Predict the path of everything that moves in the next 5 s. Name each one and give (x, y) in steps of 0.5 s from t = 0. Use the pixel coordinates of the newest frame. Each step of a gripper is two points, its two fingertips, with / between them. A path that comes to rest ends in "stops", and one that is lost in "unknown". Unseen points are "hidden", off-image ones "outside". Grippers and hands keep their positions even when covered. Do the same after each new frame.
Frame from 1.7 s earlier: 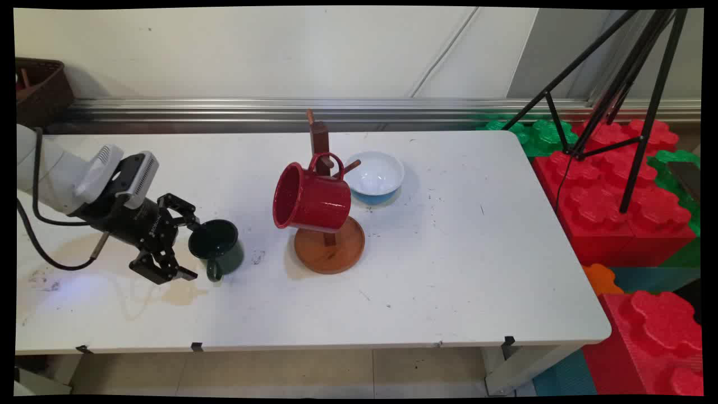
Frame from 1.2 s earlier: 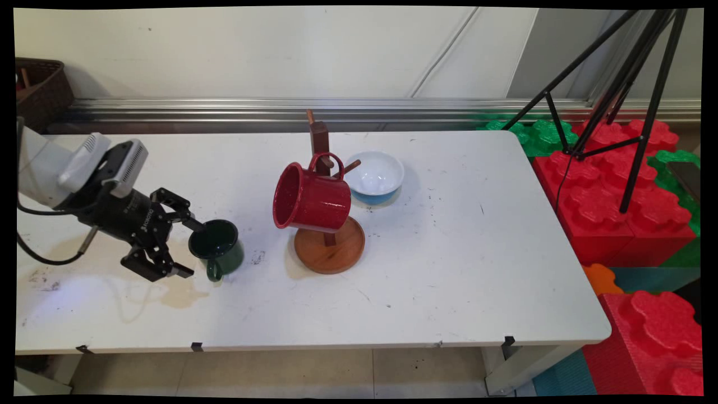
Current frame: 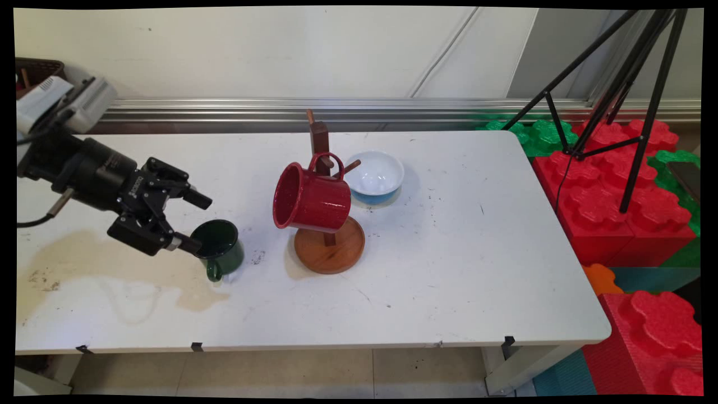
robot gripper: (209, 204)/(200, 247) (222, 193)/(212, 234) (235, 181)/(225, 222) (259, 179)/(253, 218) (281, 183)/(279, 221) (295, 188)/(297, 225) (305, 189)/(310, 225) (317, 203)/(320, 215) (317, 201)/(321, 210) (316, 203)/(320, 212) (316, 209)/(319, 218)

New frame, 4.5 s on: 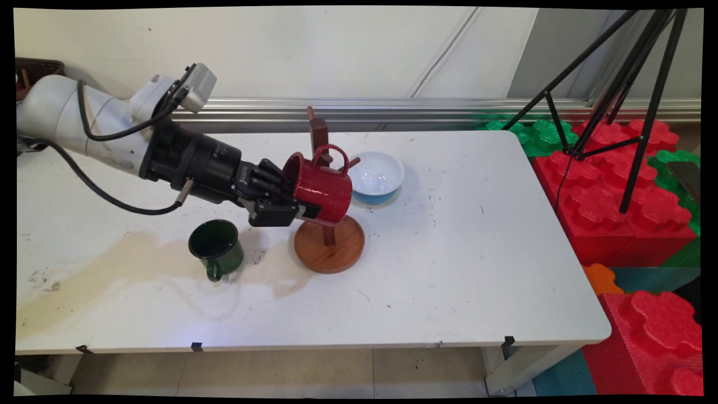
red mug: (316, 186) (318, 192) (319, 197) (319, 202) (289, 207) (259, 212) (233, 201) (217, 184) (210, 171) (209, 175) (209, 179)
robot gripper: (316, 203)/(320, 212) (316, 209)/(319, 219) (316, 215)/(318, 225) (313, 221)/(315, 231) (282, 226)/(283, 236) (250, 230)/(250, 240) (225, 218)/(225, 226) (212, 201)/(211, 208) (206, 188)/(205, 196) stops

